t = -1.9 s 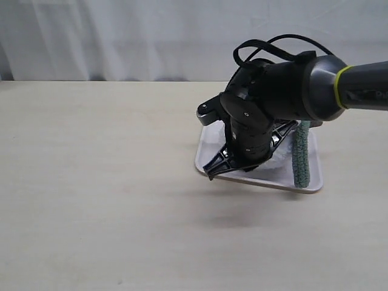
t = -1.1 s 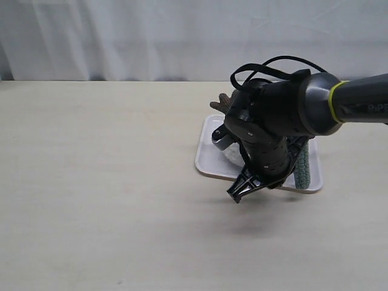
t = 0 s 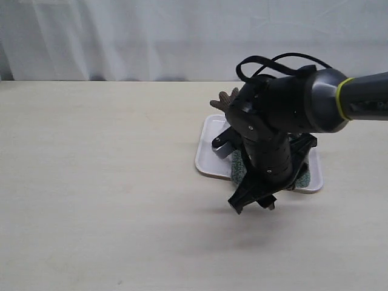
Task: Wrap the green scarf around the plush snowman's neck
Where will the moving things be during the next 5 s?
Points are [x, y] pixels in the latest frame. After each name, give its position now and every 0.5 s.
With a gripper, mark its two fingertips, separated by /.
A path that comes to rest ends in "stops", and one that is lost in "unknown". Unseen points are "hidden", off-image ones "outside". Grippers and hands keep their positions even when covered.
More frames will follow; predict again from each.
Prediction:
green scarf: [270, 144] [269, 144] [269, 144] [266, 145] [258, 150] [255, 154] [255, 152] [253, 147] [252, 145] stops
robot's right gripper: [268, 204]/[290, 185] [278, 161]/[315, 144] [282, 167]/[318, 158] [295, 173]/[298, 172] [267, 183]/[270, 183] [266, 195]/[268, 195] [250, 200]/[279, 195] [225, 184]/[254, 182] [213, 175]/[245, 175] [210, 177]/[243, 180] [203, 174]/[234, 179]

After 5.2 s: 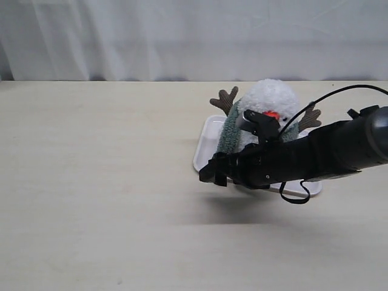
robot's right gripper: [201, 175]/[232, 179] [189, 175]/[218, 177] [155, 169]/[172, 175] [145, 158]/[159, 155] [165, 136]/[194, 123] [201, 120]/[233, 105] [193, 136]/[223, 123] [112, 162]/[142, 153] [189, 179]/[219, 166] [195, 167]/[228, 158] [204, 167]/[236, 163]

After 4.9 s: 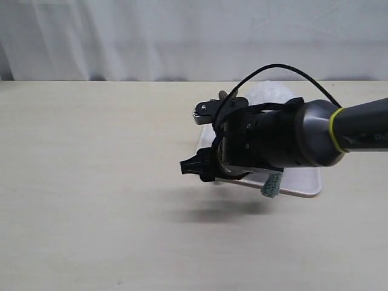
robot's right gripper: [207, 166]/[239, 161] [201, 170]/[232, 166] [214, 167]/[221, 166] [236, 166]/[238, 166] [263, 177]/[265, 176] [257, 184]/[259, 182] [252, 195]/[273, 182] [246, 181]/[284, 162] [255, 177]/[298, 166] [256, 186]/[289, 178] [259, 184]/[266, 182]

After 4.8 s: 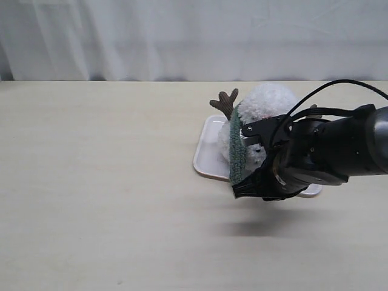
robot's right gripper: [261, 187]/[278, 182] [255, 185]/[258, 184] [257, 187]/[262, 185] [254, 178]/[281, 171] [302, 174]/[337, 166] outside outside stops

